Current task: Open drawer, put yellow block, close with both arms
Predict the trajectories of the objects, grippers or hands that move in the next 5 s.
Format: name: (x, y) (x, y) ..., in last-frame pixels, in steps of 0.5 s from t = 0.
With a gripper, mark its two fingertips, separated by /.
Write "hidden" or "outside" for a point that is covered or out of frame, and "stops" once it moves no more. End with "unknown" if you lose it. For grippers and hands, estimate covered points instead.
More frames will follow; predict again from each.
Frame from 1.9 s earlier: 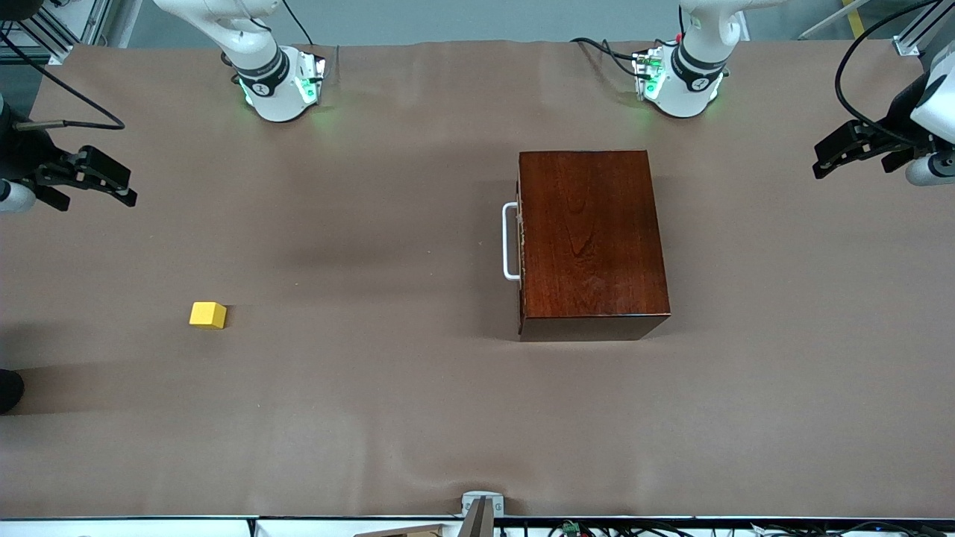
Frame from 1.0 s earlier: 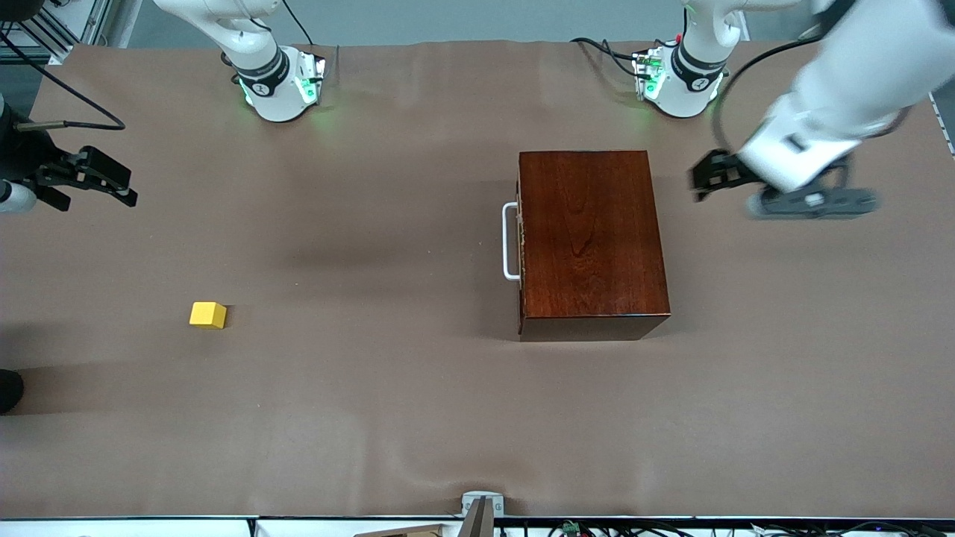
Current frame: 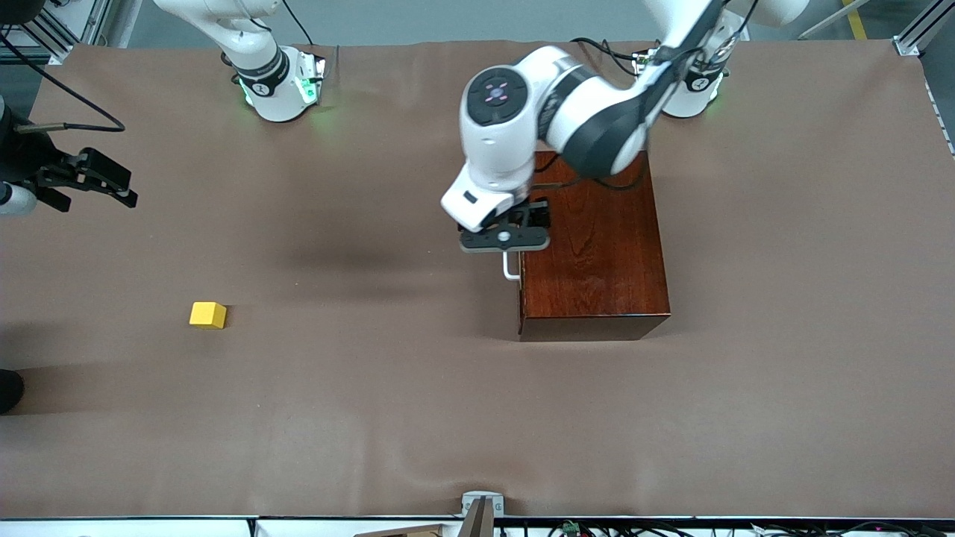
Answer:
wooden drawer with white handle: (576, 243) (576, 243) (576, 243) (571, 243) (554, 243) (530, 243) (518, 243) (504, 243) stops
robot's left gripper: (479, 236)/(528, 234) (460, 238)/(503, 236) (466, 244)/(507, 242) (467, 246)/(507, 243) (436, 252)/(476, 248) (417, 255)/(459, 250) (406, 256)/(448, 251) (390, 253)/(433, 250) (399, 248)/(442, 242) (431, 230)/(479, 218) (555, 241)/(613, 227)
robot's right gripper: (72, 206)/(133, 202) (77, 213)/(137, 209) (79, 216)/(138, 213) (78, 217)/(137, 213) (85, 222)/(143, 219) (98, 233)/(154, 229) (108, 248)/(163, 245) (120, 262)/(172, 259) (123, 279)/(173, 279) (128, 295)/(176, 295) (139, 310)/(185, 311)

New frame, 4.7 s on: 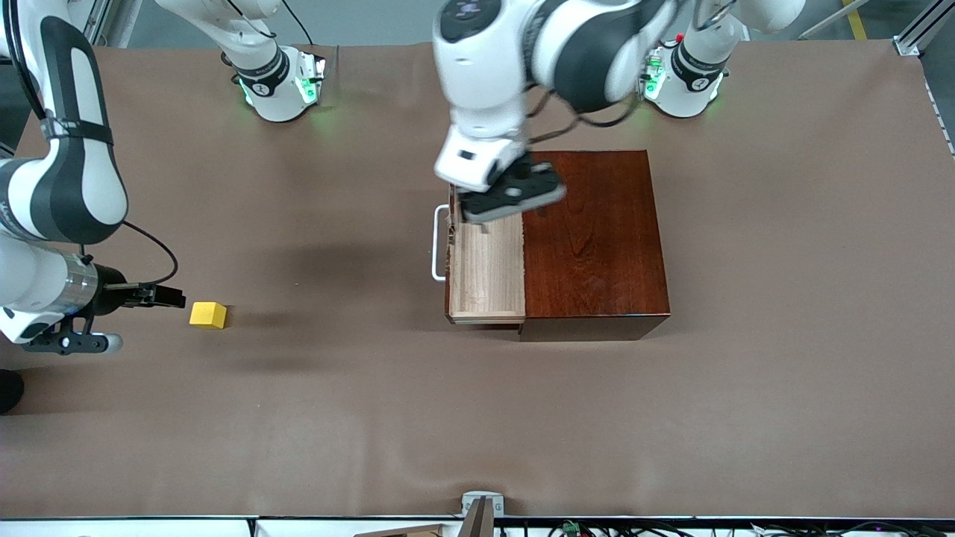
yellow block: (209, 315) (209, 315) (209, 315) (209, 315) (209, 315) (209, 315) (209, 315) (209, 312) (197, 305) (190, 281) (201, 248)
robot's left gripper: (484, 231)/(536, 215) (615, 251)/(675, 239) (715, 269)/(778, 262) (771, 258)/(833, 256) (772, 234)/(833, 233) (783, 198)/(844, 195) (792, 189)/(856, 186) (785, 225)/(847, 219) (760, 223)/(821, 217) (747, 220)/(809, 216) (733, 220)/(795, 218)
robot's right gripper: (133, 301)/(180, 302) (146, 316)/(190, 317) (164, 317)/(205, 319) (167, 320)/(208, 323) (175, 320)/(214, 322) (183, 315)/(220, 316) (195, 315)/(217, 316) (194, 313)/(216, 315) (181, 305)/(204, 307) (175, 282)/(200, 285) (171, 243)/(197, 248)

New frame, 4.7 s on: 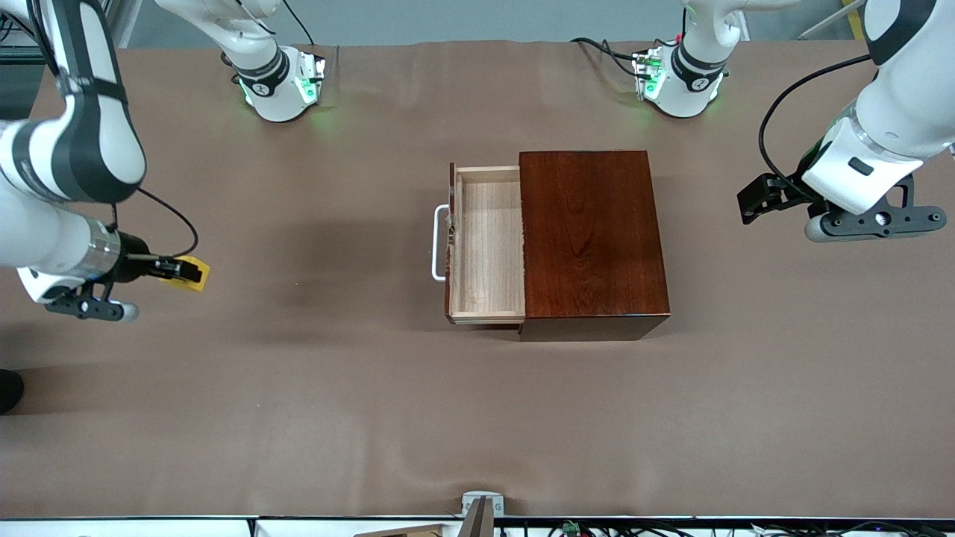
yellow block: (188, 273) (207, 236) (238, 208) (291, 196) (346, 190) (402, 192) (445, 204) (469, 213) (483, 220) stops
robot's left gripper: (746, 220)/(807, 216) (722, 220)/(783, 219) (673, 216)/(733, 211) (615, 227)/(669, 212) (605, 228)/(658, 209) (607, 229)/(660, 210) (610, 230)/(663, 211) stops
robot's right gripper: (171, 271)/(197, 275) (173, 228)/(200, 234) (231, 200)/(258, 209) (281, 187)/(307, 199) (330, 176)/(351, 195) (395, 183)/(409, 206) (436, 197)/(446, 222) (466, 208)/(472, 232) (475, 215)/(480, 239) stops

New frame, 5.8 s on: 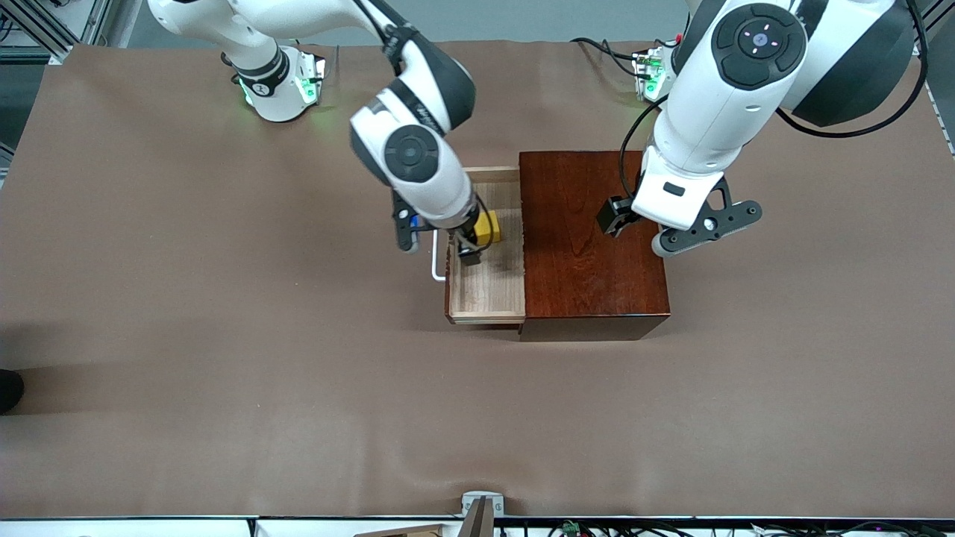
wooden drawer with white handle: (504, 243) (504, 243) (504, 243) (504, 243) (504, 243) (504, 243) (504, 243) (504, 243) (523, 243) (569, 243) (576, 243)
robot's left gripper: (613, 232)/(666, 213) (582, 230)/(634, 211) (511, 240)/(556, 216) (441, 253)/(472, 220) (407, 252)/(432, 219) (391, 252)/(417, 223) (392, 249)/(417, 222) (399, 257)/(424, 229) (420, 260)/(444, 230) (469, 269)/(489, 234) (479, 270)/(499, 235)
robot's right gripper: (467, 210)/(474, 254) (441, 225)/(446, 273) (377, 230)/(386, 282) (294, 236)/(311, 288) (231, 233)/(260, 275) (172, 229)/(214, 257) (112, 226)/(170, 232) (75, 229)/(136, 222) (98, 201)/(157, 193) (89, 204)/(150, 196) (69, 202)/(131, 195)

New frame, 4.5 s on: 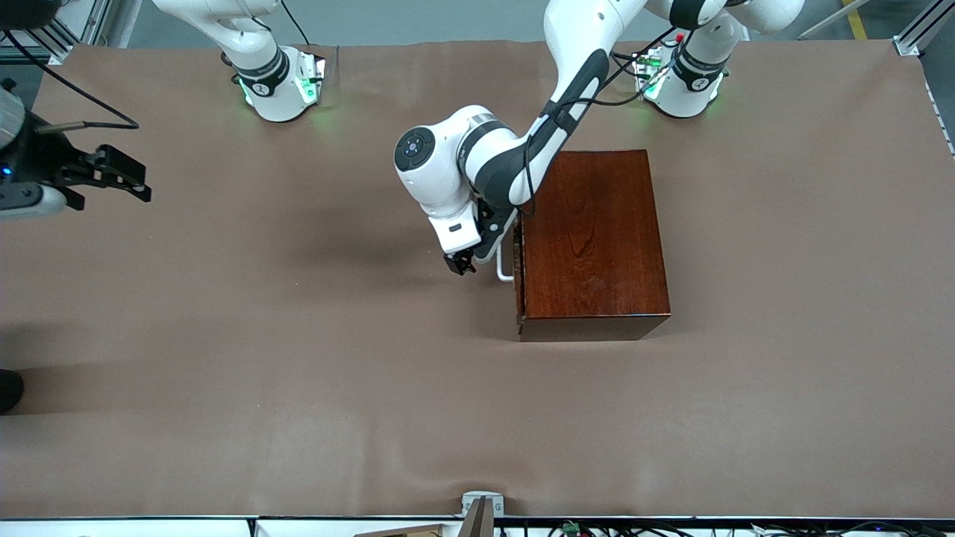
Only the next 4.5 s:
robot's left gripper: (471, 269)/(491, 234) (479, 270)/(499, 235) (458, 260)/(489, 229) (502, 271)/(542, 243) (612, 280)/(663, 259) (710, 284)/(767, 274) (745, 267)/(807, 264) (769, 224)/(832, 225) (776, 166)/(840, 166) (793, 161)/(857, 158)

